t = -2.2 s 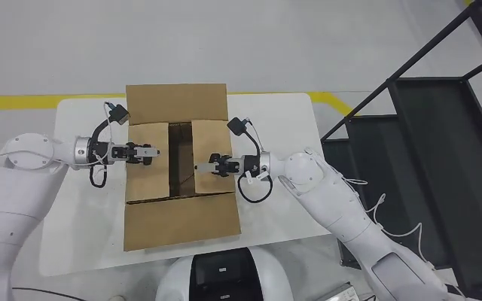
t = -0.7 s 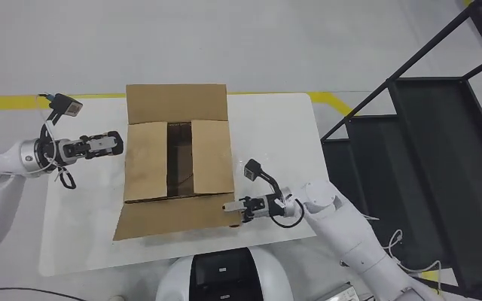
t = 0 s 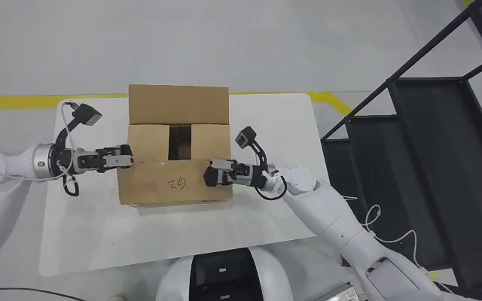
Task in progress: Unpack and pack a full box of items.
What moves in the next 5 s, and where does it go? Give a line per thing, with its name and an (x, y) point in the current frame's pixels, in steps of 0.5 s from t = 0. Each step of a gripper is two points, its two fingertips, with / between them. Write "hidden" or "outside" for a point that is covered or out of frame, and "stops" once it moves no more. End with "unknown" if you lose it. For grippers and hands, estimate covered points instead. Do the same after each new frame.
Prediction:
brown cardboard box: (178, 157) (178, 157) (178, 157) (175, 158) (172, 161) (169, 167) (168, 170) stops
robot's left gripper: (136, 156)/(130, 161) (141, 171)/(144, 167) (142, 172)/(145, 169) (143, 172)/(147, 171) (144, 172)/(149, 172) (146, 172)/(151, 174) (147, 173)/(152, 179) (138, 178)/(143, 186) (129, 169)/(131, 178) (126, 161)/(123, 162) (129, 159)/(131, 156)
robot's right gripper: (214, 162)/(205, 177) (214, 125)/(208, 131) (234, 89)/(236, 99) (222, 94)/(230, 108) (211, 94)/(217, 105) (210, 111)/(211, 114) (213, 113)/(211, 111) (205, 126)/(209, 129) (199, 156)/(207, 160) (200, 158)/(209, 164) (220, 142)/(223, 147)

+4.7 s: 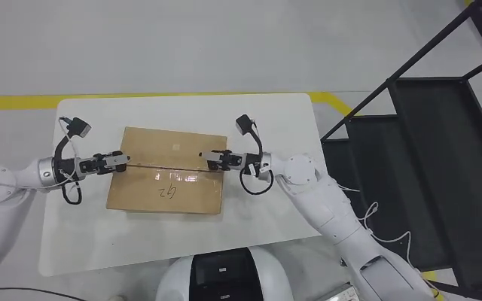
clear tape strip: (251, 166) (251, 166) (251, 166) (251, 166) (251, 166) (251, 166) (252, 169) (248, 171) (245, 172) (242, 170) (231, 169)
robot's right gripper: (202, 155)/(209, 160) (235, 153)/(241, 154) (249, 181)/(270, 164) (248, 181)/(271, 162) (259, 168)/(283, 151) (264, 165)/(280, 153) (264, 163)/(284, 149) (259, 170)/(277, 158) (257, 172)/(257, 172) (257, 162)/(257, 162) (255, 160)/(255, 160)

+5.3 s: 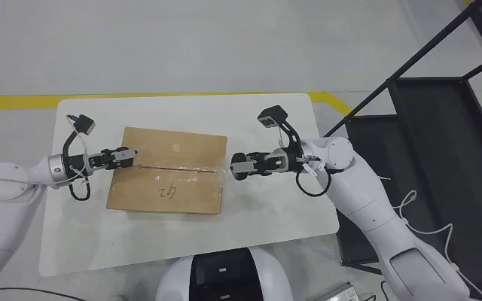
clear tape strip: (218, 172) (189, 164) (182, 164) (175, 165) (170, 167) stops
robot's left gripper: (131, 157)/(135, 153) (125, 156)/(129, 151) (124, 156)/(128, 151) (123, 157)/(126, 152) (121, 159)/(123, 154) (121, 157)/(123, 154) (124, 157)/(124, 157) (124, 158)/(124, 158) (124, 159)/(124, 159) (104, 149)/(101, 146) (120, 154)/(126, 146)
robot's right gripper: (230, 169)/(230, 169) (198, 157)/(198, 157) (180, 160)/(180, 160) (178, 161)/(178, 161) (172, 163)/(173, 163) (168, 161)/(169, 161) (168, 157)/(179, 163) (175, 155)/(183, 156) (173, 164)/(191, 153) stops

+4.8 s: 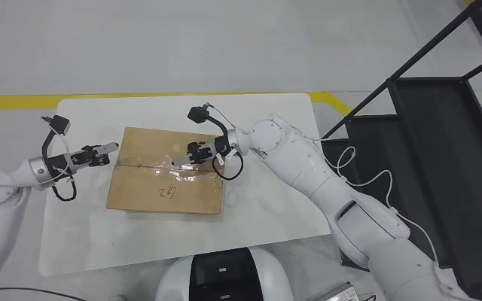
brown cardboard box: (169, 172) (179, 174) (194, 176) stops
clear tape strip: (168, 167) (170, 167) (172, 169) (167, 167) (165, 167) (163, 167) (156, 167) (148, 167) (152, 166) (163, 166) (163, 166)
robot's left gripper: (111, 153)/(116, 145) (135, 160)/(139, 154) (132, 154)/(131, 146) (107, 155)/(99, 148) (112, 156)/(106, 149) (114, 156)/(109, 151) (118, 158)/(116, 159) (112, 160)/(108, 161) (110, 159)/(106, 162) (138, 166)/(134, 178) (149, 156)/(145, 159)
robot's right gripper: (173, 164)/(191, 153) (173, 164)/(190, 153) (180, 171)/(196, 157) (175, 167)/(190, 154) (186, 159)/(195, 151) (170, 174)/(183, 163) (160, 180)/(176, 165) (132, 192)/(150, 171) (135, 184)/(143, 160) (176, 156)/(174, 143) (195, 171)/(194, 158)

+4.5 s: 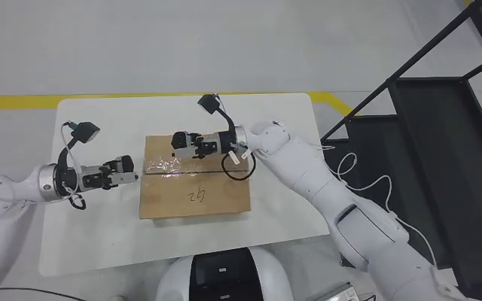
robot's left gripper: (138, 166)/(134, 178) (149, 156)/(145, 159) (125, 151)/(130, 152) (137, 156)/(141, 156) (146, 159)/(146, 159) (163, 168)/(163, 168) (162, 166)/(162, 167) (145, 161)/(147, 163) (143, 160)/(149, 163) (148, 159)/(154, 159) (149, 159)/(149, 159)
robot's right gripper: (176, 156)/(174, 143) (195, 171)/(194, 158) (193, 174)/(192, 160) (192, 174)/(192, 160) (193, 175)/(191, 161) (182, 178)/(190, 165) (181, 176)/(190, 161) (180, 176)/(189, 161) stops

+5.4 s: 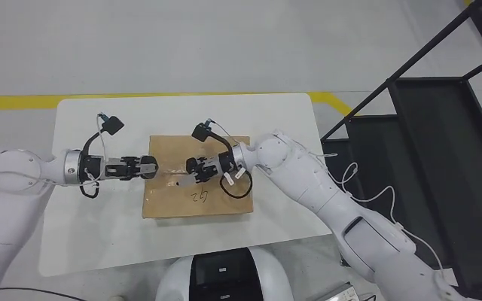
brown cardboard box: (199, 177) (198, 178) (197, 179) (197, 178) (196, 178) (194, 177) (191, 176) (192, 176) (207, 177) (216, 177) (216, 177)
clear tape strip: (171, 171) (178, 170) (185, 170) (187, 170) (188, 171) (186, 171) (183, 171) (182, 172) (191, 173) (198, 173) (197, 173)
robot's left gripper: (159, 169)/(159, 169) (174, 175)/(174, 175) (169, 168)/(169, 168) (170, 168)/(170, 168) (170, 161)/(170, 161) (163, 156)/(177, 172) (129, 152)/(141, 159) (135, 166)/(142, 167) (159, 167)/(160, 170) (143, 153)/(140, 153) (121, 156)/(113, 159)
robot's right gripper: (179, 185)/(190, 168) (191, 182)/(202, 161) (211, 174)/(227, 160) (229, 189)/(235, 179) (227, 185)/(233, 175) (221, 188)/(229, 172) (216, 191)/(220, 164) (184, 193)/(197, 163) (185, 188)/(198, 156) (197, 184)/(215, 160) (190, 186)/(208, 163)

